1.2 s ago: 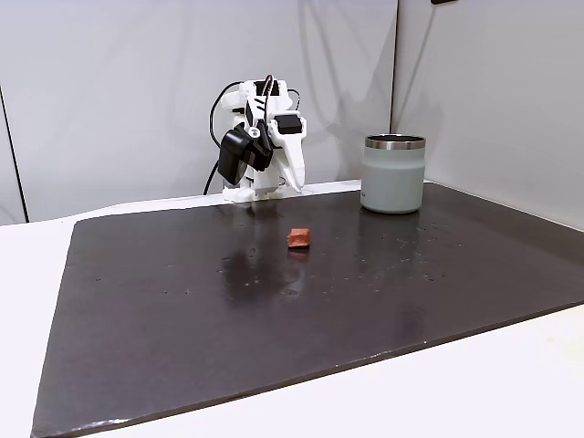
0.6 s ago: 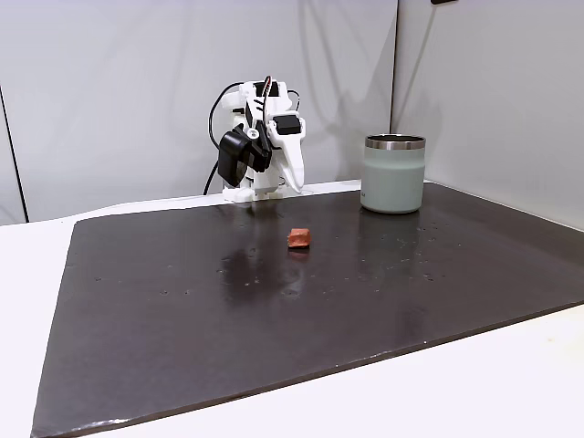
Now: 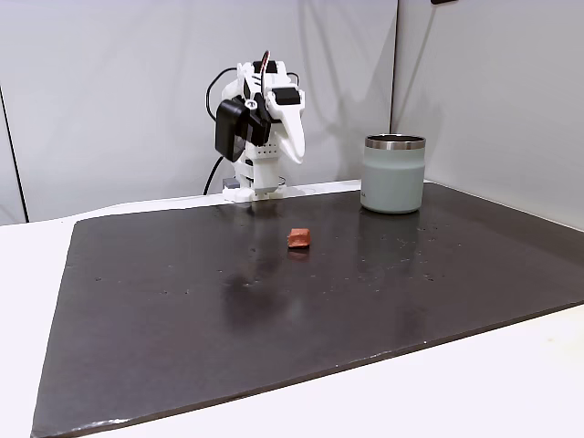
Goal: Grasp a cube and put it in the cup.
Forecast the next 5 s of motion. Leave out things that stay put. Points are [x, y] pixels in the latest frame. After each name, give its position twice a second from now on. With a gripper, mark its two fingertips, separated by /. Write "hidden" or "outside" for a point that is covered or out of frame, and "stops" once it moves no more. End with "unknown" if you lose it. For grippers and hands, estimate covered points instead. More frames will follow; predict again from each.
white robot gripper: [300, 162]/[297, 162] [302, 142]/[300, 142] [300, 147]/[297, 147] [303, 164]/[299, 165] [304, 176]/[300, 180] [302, 187]/[298, 187] [296, 210]/[295, 205] [294, 233]/[294, 224] [293, 249]/[293, 237] stops

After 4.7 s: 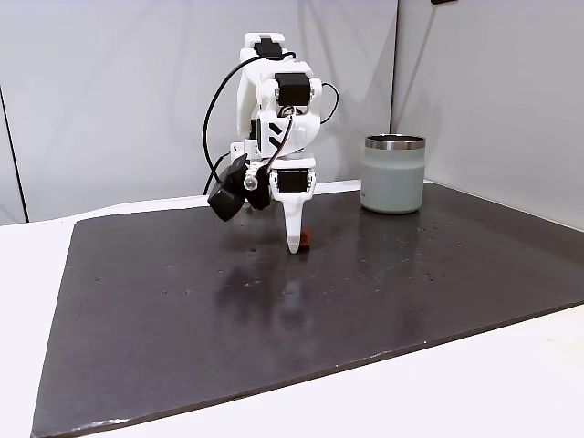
red-brown cube: [298, 238] [299, 237] [301, 217] [308, 155] [308, 115] [365, 93] [375, 102] [385, 111] [391, 116] hidden hidden
white robot gripper: [293, 253]/[293, 241] [293, 248]/[294, 240] [295, 227]/[296, 221] [303, 163]/[302, 159] [304, 120]/[302, 119] [368, 95]/[359, 98] [381, 104]/[368, 106] [394, 113]/[378, 115] [404, 118]/[384, 121] [412, 117]/[384, 122] [416, 116]/[384, 122]

